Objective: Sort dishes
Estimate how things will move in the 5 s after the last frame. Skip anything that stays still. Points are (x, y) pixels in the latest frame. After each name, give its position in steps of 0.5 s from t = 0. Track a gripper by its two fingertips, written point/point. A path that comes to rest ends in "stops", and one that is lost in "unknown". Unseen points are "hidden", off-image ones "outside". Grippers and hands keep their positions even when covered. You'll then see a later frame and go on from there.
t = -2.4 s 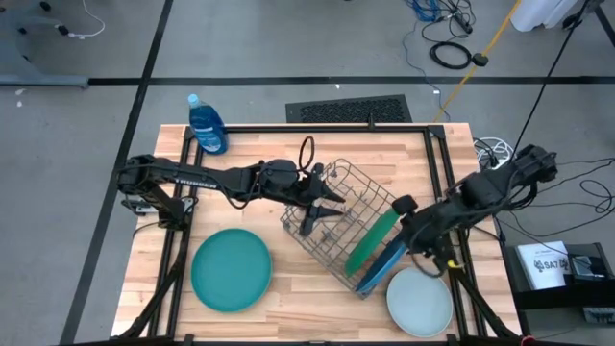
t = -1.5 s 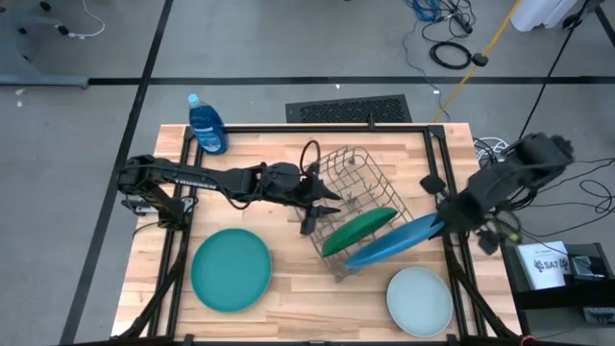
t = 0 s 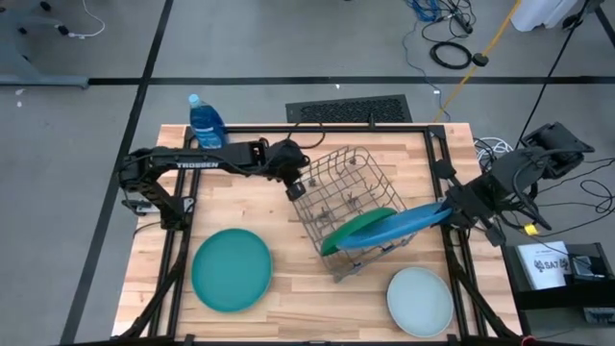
blue plate: (395, 226) (390, 217) (384, 207) (379, 210) (374, 214) (371, 214) (369, 211) (367, 209) (369, 208) (381, 209) (380, 169)
dark green plate: (358, 232) (375, 238) (391, 245) (392, 246) (390, 245) (388, 242) (377, 228) (369, 217) stops
wire dish rack: (352, 210) (352, 213) (353, 215) (351, 215) (350, 214) (347, 212) (339, 201) (325, 196) stops
robot's left gripper: (299, 175)/(300, 176) (291, 183)/(291, 183) (292, 202)/(292, 202) (289, 191)/(298, 197) (315, 180)/(315, 197) (322, 162)/(319, 176) (308, 149)/(311, 159) (291, 161)/(296, 168) (332, 182)/(332, 191) (320, 179)/(320, 187) (317, 161)/(318, 168)
robot's right gripper: (428, 224)/(427, 223) (423, 216)/(422, 215) (421, 210)/(420, 208) (416, 214)/(415, 213) (408, 219)/(407, 218) (406, 219)/(405, 218) (405, 216)/(404, 215) (405, 216)/(404, 215) (403, 211)/(403, 210) (417, 223)/(416, 222) (406, 179)/(406, 178)

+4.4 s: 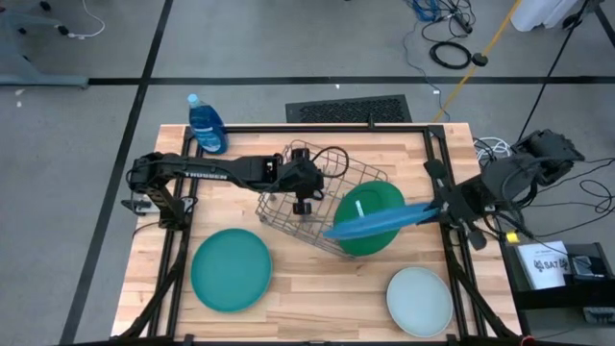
blue plate: (381, 221) (381, 175) (374, 159) (358, 153) (334, 166) (319, 179) (317, 176) (326, 173) (339, 172) (328, 174) (316, 178)
robot's left gripper: (318, 177)/(318, 185) (319, 165)/(320, 174) (304, 156)/(304, 156) (289, 161)/(289, 161) (291, 156)/(291, 156) (289, 137)/(289, 137) (294, 139)/(294, 139) (297, 150)/(297, 150) (306, 161)/(306, 161) (306, 151)/(306, 151) (305, 151)/(305, 151)
robot's right gripper: (415, 222)/(414, 221) (410, 188)/(410, 187) (397, 164)/(397, 163) (368, 169)/(368, 168) (339, 174)/(340, 174) (328, 183)/(328, 183) (309, 185)/(309, 185) (347, 181)/(348, 181) (342, 182)/(343, 182) (324, 180)/(325, 180) (311, 185)/(312, 185)

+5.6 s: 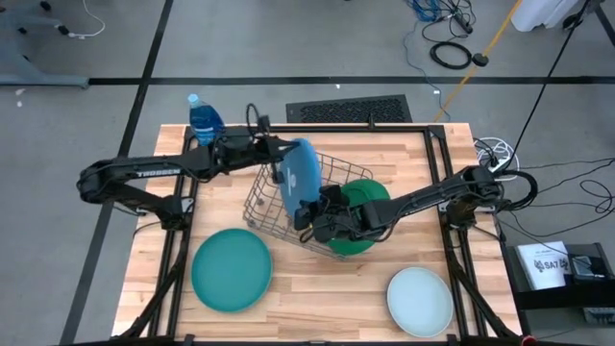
blue plate: (300, 183) (296, 179) (291, 177) (291, 166) (289, 153) (284, 149) (276, 150) (271, 153) stops
wire dish rack: (308, 200) (308, 200) (308, 200) (310, 192) (310, 186) stops
robot's left gripper: (300, 144)/(300, 144) (286, 137)/(286, 137) (283, 131)/(283, 131) (270, 125)/(270, 125) (270, 128)/(270, 128) (270, 126)/(274, 133) (268, 122)/(275, 136) (270, 124)/(277, 138) (270, 127)/(276, 141) (269, 133)/(275, 145) (273, 132)/(279, 145)
robot's right gripper: (301, 199)/(302, 199) (296, 200)/(300, 199) (282, 198)/(292, 190) (278, 173)/(286, 165) (281, 155)/(289, 147) (286, 139)/(295, 132) (296, 116)/(305, 111) (293, 145)/(300, 136) (338, 202)/(339, 188) (379, 218)/(377, 204) (377, 219)/(374, 203)

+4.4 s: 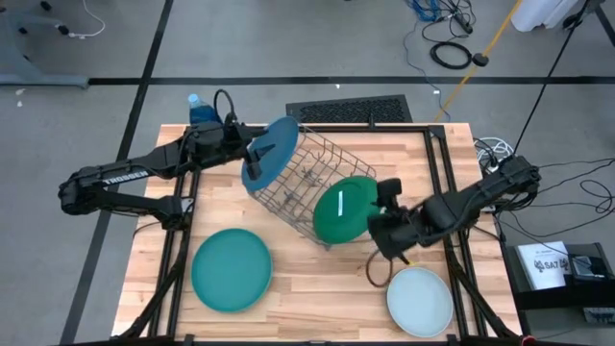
blue plate: (270, 154) (270, 154) (270, 154) (271, 156) (278, 164) (278, 165) (279, 167) stops
dark green plate: (348, 210) (348, 210) (347, 208) (341, 215) (341, 224) (339, 224) (334, 220) stops
wire dish rack: (310, 185) (310, 185) (310, 185) (310, 187) (314, 195) (314, 195) (316, 198) stops
robot's left gripper: (269, 132)/(275, 145) (272, 132)/(278, 144) (274, 134)/(280, 147) (275, 139)/(280, 152) (274, 142)/(279, 155) (274, 142)/(279, 155) (274, 142)/(279, 155) (274, 142)/(279, 156) (274, 142)/(279, 156) (278, 146)/(282, 160) (269, 146)/(274, 159)
robot's right gripper: (373, 216)/(372, 202) (378, 221)/(374, 204) (368, 205)/(369, 194) (362, 199)/(363, 198) (358, 195)/(358, 195) (356, 198)/(357, 198) (350, 189)/(350, 189) (348, 189)/(348, 187) (349, 198)/(346, 184) (348, 199)/(345, 183) (352, 196)/(350, 180)

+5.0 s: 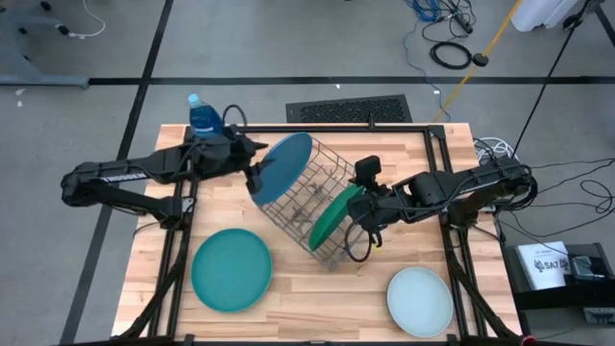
blue plate: (281, 169) (285, 172) (296, 155) (318, 177) (347, 202) (370, 224) (373, 228) (367, 221) stops
robot's left gripper: (269, 146)/(274, 159) (278, 154)/(279, 157) (278, 135)/(278, 136) (294, 164)/(294, 164) (315, 190)/(316, 191) (349, 232)/(350, 233) (349, 230)/(350, 231) (349, 226)/(349, 226) stops
robot's right gripper: (352, 196)/(350, 180) (353, 200)/(350, 184) (355, 191)/(352, 176) (396, 164)/(400, 145) (420, 148)/(427, 128) stops

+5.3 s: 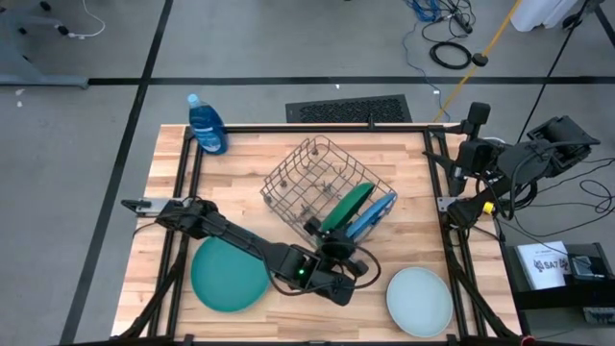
robot's left gripper: (353, 222)/(356, 225) (351, 220)/(365, 235) (353, 220)/(370, 242) (320, 249)/(333, 265) (284, 291)/(289, 298) (258, 303)/(266, 313) (265, 308)/(267, 311) (273, 299)/(274, 299) (258, 293)/(266, 305) (251, 297)/(258, 307) (249, 308)/(257, 318)
robot's right gripper: (423, 151)/(428, 131) (423, 151)/(428, 131) (422, 154)/(427, 133) (420, 157)/(425, 136) (417, 160)/(420, 139) stops

